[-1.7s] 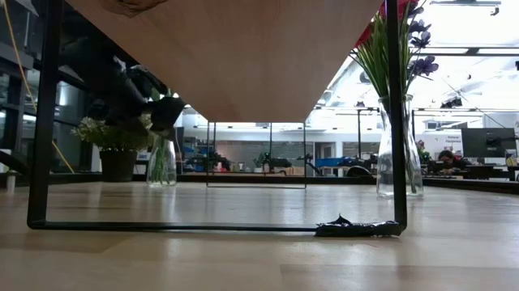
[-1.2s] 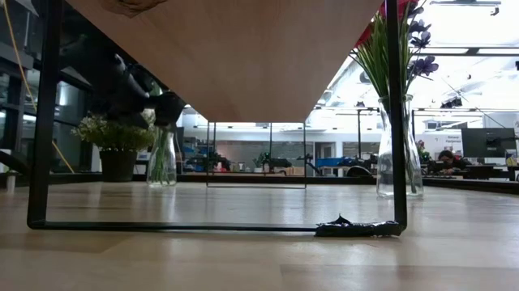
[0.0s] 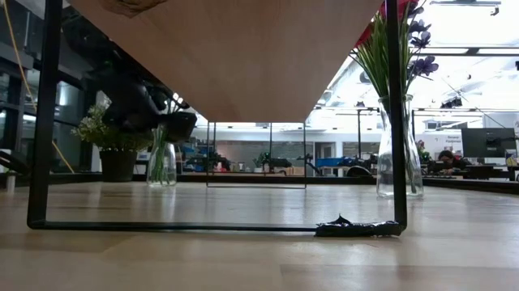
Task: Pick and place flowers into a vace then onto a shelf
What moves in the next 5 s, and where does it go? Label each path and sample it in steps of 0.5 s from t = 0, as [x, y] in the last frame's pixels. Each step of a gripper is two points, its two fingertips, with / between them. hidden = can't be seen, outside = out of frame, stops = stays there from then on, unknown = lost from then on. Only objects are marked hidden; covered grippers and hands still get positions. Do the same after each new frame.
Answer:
glass vase with white flowers: [163, 142] [161, 140] [159, 131] [157, 100] hidden hidden hidden hidden hidden hidden hidden
robot's left gripper: [159, 132]/[185, 138] [164, 132]/[180, 136] [163, 130]/[179, 133] [163, 79]/[180, 79] [186, 11]/[201, 4] outside [251, 19]/[266, 10] [259, 40]/[275, 32] [252, 52]/[269, 46] [251, 59]/[272, 52] [246, 62]/[274, 54]

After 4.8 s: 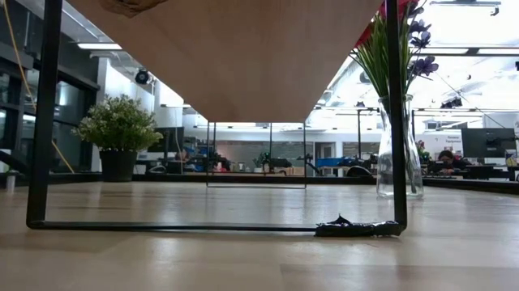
robot's left gripper: [246, 62]/[274, 54] [246, 62]/[274, 54] [247, 62]/[275, 53] [247, 59]/[275, 52] [243, 58]/[275, 51] [245, 55]/[275, 49] [242, 49]/[274, 46] [233, 35]/[262, 30] outside outside outside

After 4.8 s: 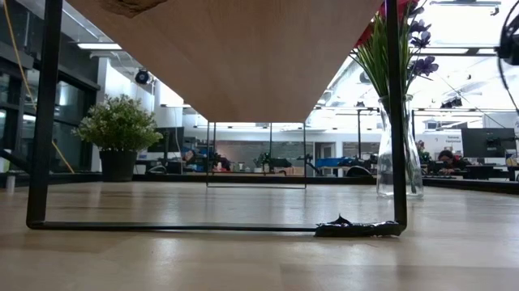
robot's right gripper: outside outside outside [515, 35]/[506, 50] [478, 72]/[476, 80] [467, 105]/[468, 113] [437, 117]/[438, 126] [435, 119]/[435, 126] [440, 118]/[439, 126] [434, 117]/[433, 126] [426, 110]/[423, 126]

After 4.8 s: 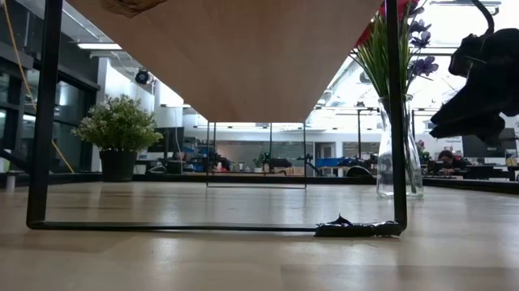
glass vase with red and purple flowers: [397, 99] [397, 99] [397, 99] [395, 99] [391, 98] [388, 92] [385, 75] [387, 28] [404, 3] hidden hidden
robot's left gripper: outside outside outside outside outside [192, 0]/outside [160, 20]/[174, 2] [143, 26]/[159, 6] [143, 25]/[159, 5] [136, 30]/[153, 11] [112, 37]/[128, 32]
robot's right gripper: [432, 120]/[430, 133] [420, 103]/[418, 122] [406, 114]/[405, 129] [391, 121]/[393, 134] [381, 115]/[383, 127] [380, 114]/[381, 122] [374, 91]/[373, 102] [380, 26]/[374, 45] outside outside outside

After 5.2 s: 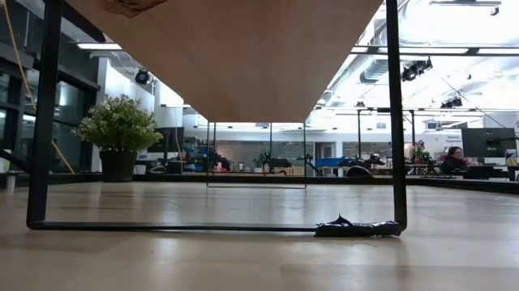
robot's left gripper: [110, 35]/[124, 31] [105, 27]/[115, 15] [103, 26]/[111, 12] [103, 26]/[111, 12] [103, 25]/[111, 12] [103, 25]/[111, 12] [103, 25]/[111, 12] [103, 26]/[111, 12] [103, 25]/[111, 12] [103, 25]/[110, 12] [97, 28]/[96, 12]

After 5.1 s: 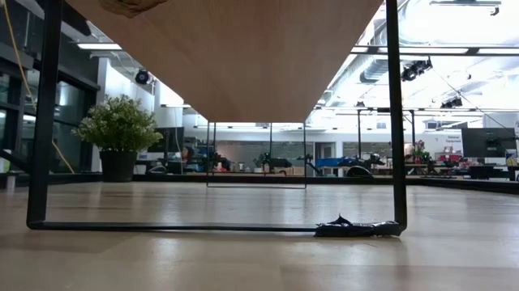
robot's left gripper: [96, 27]/[94, 10] [91, 48]/[92, 25] [109, 44]/[103, 14] [114, 37]/[105, 5] [131, 28]/outside [146, 41]/[137, 6] [145, 42]/[135, 7] [125, 33]/outside [126, 36]/outside [130, 52]/[115, 18] [136, 71]/[125, 43]
robot's right gripper: outside outside outside outside outside outside outside outside outside/[423, 24] [419, 21]/[408, 49] [408, 36]/[399, 61]

